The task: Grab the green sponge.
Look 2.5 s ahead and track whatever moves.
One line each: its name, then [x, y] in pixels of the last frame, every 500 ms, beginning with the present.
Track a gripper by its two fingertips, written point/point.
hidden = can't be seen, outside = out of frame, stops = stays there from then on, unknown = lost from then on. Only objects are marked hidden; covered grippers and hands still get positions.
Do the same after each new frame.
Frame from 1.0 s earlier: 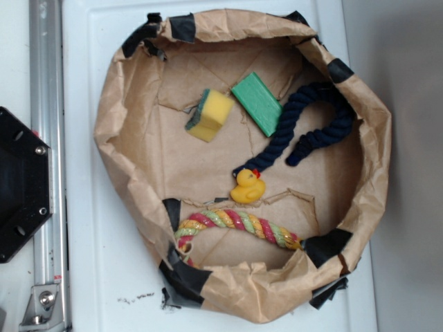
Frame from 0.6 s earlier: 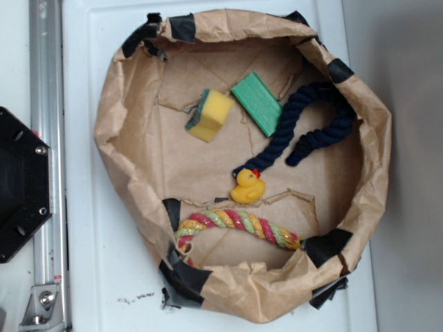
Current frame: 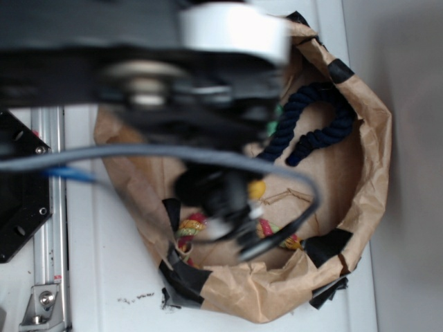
yellow and green sponge: hidden [210, 115] [213, 119] [218, 120] [220, 135] [225, 168]
black robot gripper: [163, 128]/[213, 202] [196, 107]/[244, 156] [202, 91]/[246, 136] [216, 99]/[242, 126] [220, 113]/[242, 140] [222, 141]/[247, 174]

